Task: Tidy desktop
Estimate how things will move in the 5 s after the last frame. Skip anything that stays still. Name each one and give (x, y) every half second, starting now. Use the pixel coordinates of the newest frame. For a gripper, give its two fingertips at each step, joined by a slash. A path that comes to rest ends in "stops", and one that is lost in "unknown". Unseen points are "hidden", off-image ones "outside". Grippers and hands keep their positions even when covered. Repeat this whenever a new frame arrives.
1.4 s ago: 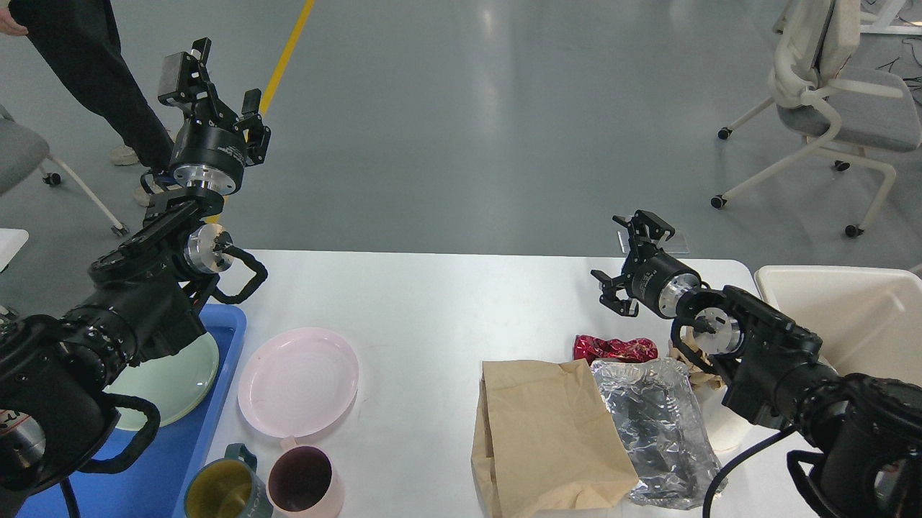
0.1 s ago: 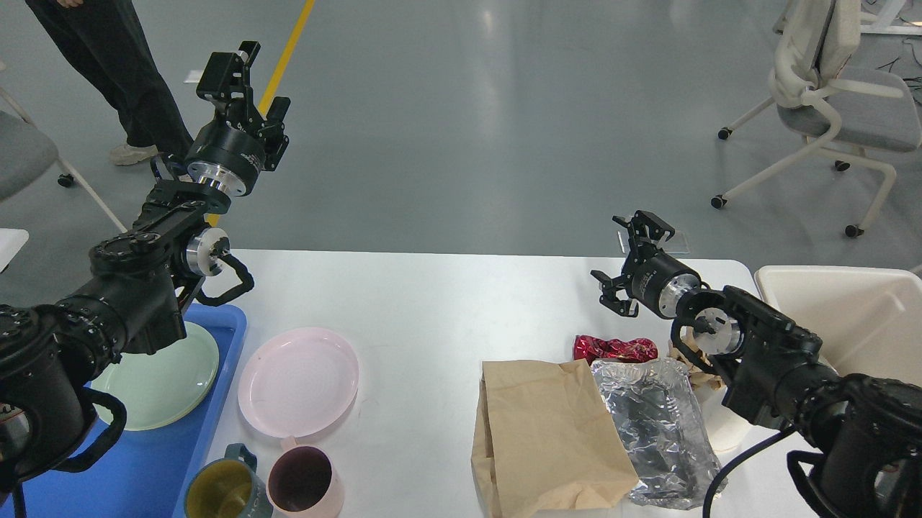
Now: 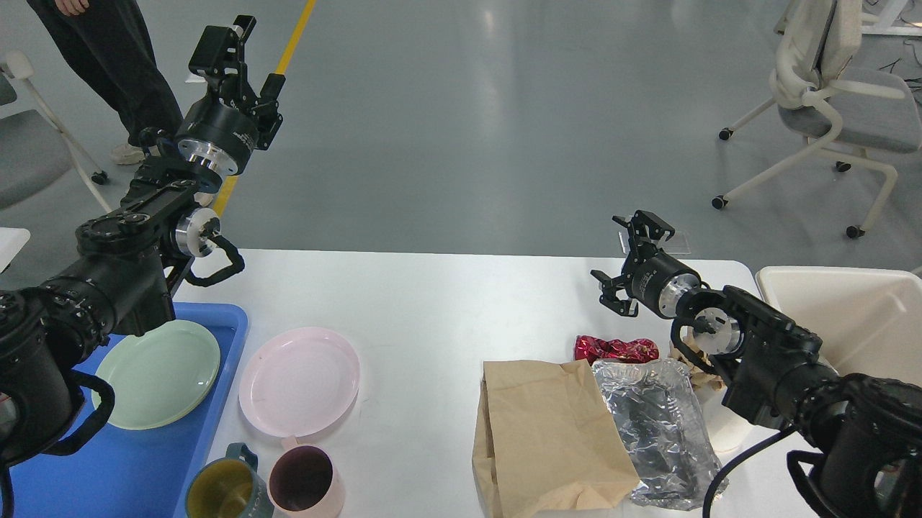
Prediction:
robot's left gripper: (251, 19)/(278, 73) outside/(283, 19) (313, 48)/(284, 94) (320, 180)/(278, 210) (321, 179)/(279, 210) (344, 188)/(301, 216) (333, 287)/(280, 300) (324, 375)/(266, 386) (372, 431)/(312, 433) (373, 461)/(313, 460) (364, 480)/(304, 478)

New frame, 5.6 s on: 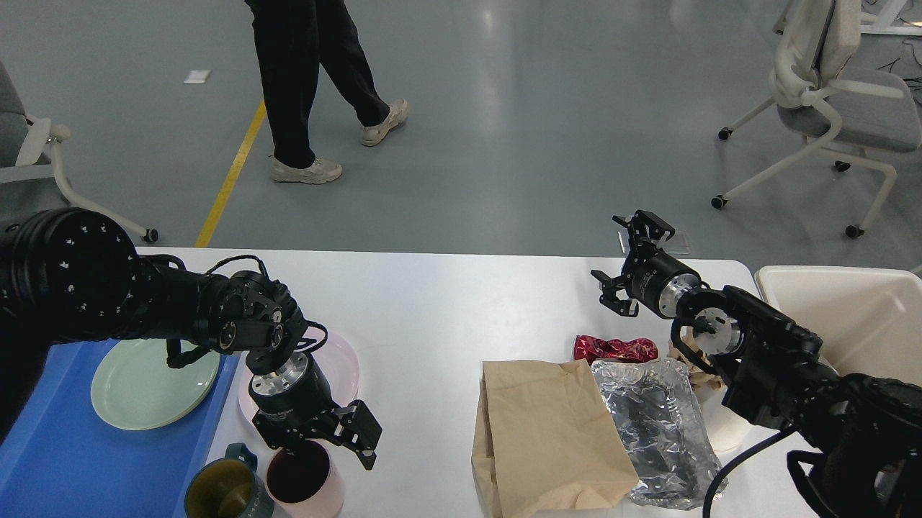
pink mug: (304, 479) (303, 482) (291, 487) (320, 465) (374, 426) (419, 378) (315, 231) (92, 231) (10, 358) (32, 466) (36, 477)
robot's left gripper: (370, 463)/(313, 461) (354, 468)/(321, 467) (321, 473)/(317, 473) (313, 478)/(313, 478) (362, 433)/(362, 433) (425, 368)/(425, 368) (316, 217)/(316, 217) (96, 207)/(96, 207) (5, 334)/(5, 334) (44, 441)/(44, 441) (34, 465)/(24, 469)

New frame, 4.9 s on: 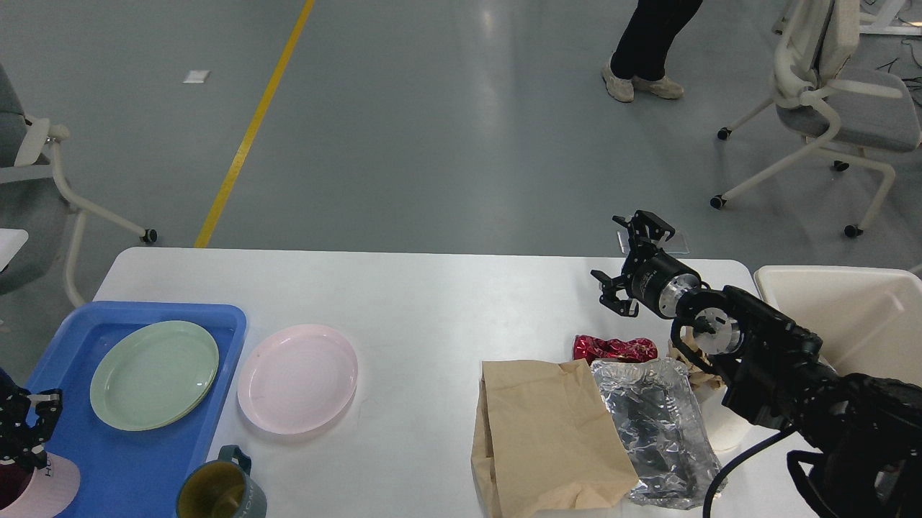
pink mug: (30, 486) (55, 445) (61, 441) (66, 437) stops
robot's left gripper: (35, 466)/(33, 467) (40, 455)/(13, 465) (54, 446)/(7, 463) (98, 324)/(24, 350) (207, 331)/(132, 339) (289, 425)/(219, 423) (296, 497)/(225, 500) (295, 474)/(230, 474) (286, 490)/(221, 489) (287, 487)/(238, 487) (263, 506)/(263, 506)

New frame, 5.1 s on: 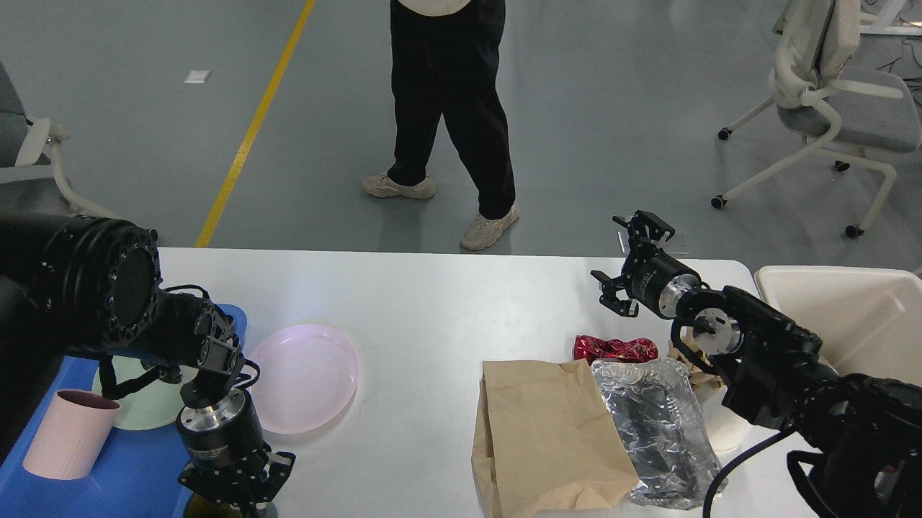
teal mug with yellow inside: (229, 507) (215, 488) (134, 462) (62, 476) (91, 489) (101, 501) stops
robot's left gripper: (257, 516)/(257, 516) (241, 498)/(241, 498) (165, 456)/(165, 456) (94, 469)/(93, 469) (122, 484)/(119, 484) (138, 500)/(99, 509) (158, 469)/(85, 486) (181, 327)/(105, 338) (216, 326)/(148, 348) (246, 368)/(191, 410) (264, 368)/(221, 411)

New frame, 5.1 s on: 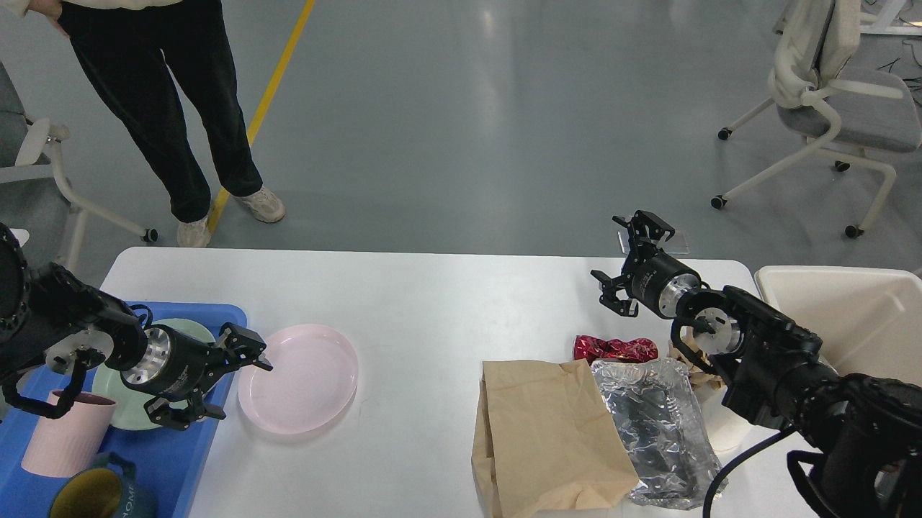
pink plate: (298, 378) (298, 378) (298, 378) (298, 378) (301, 377) (305, 374) (316, 376) (330, 388) (326, 395) (255, 375) (174, 347)
robot's left gripper: (265, 369)/(222, 412) (270, 384)/(230, 427) (280, 389)/(241, 431) (283, 398)/(247, 437) (286, 405)/(265, 428) (281, 417)/(271, 427) (280, 423)/(278, 425) (277, 429)/(277, 429) (275, 432)/(275, 432) (187, 402)/(187, 402) (102, 360)/(102, 360)

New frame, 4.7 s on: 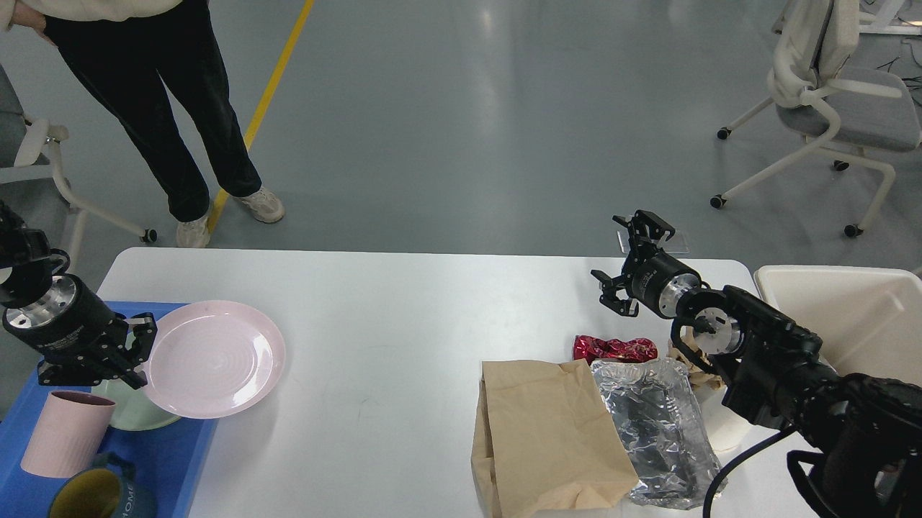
pink mug: (68, 433) (68, 433) (68, 436) (68, 442) (67, 448) stops
pink plate: (212, 358) (151, 340) (124, 341) (138, 362) (145, 371) (151, 373) stops
robot's left gripper: (146, 386)/(146, 386) (70, 351)/(70, 351) (31, 354)/(31, 354) (67, 388)/(66, 389) (91, 388)/(38, 409) (100, 383)/(30, 411) (157, 283)/(86, 312) (291, 57)/(264, 117) outside outside/(235, 52) (238, 36)/(282, 92)

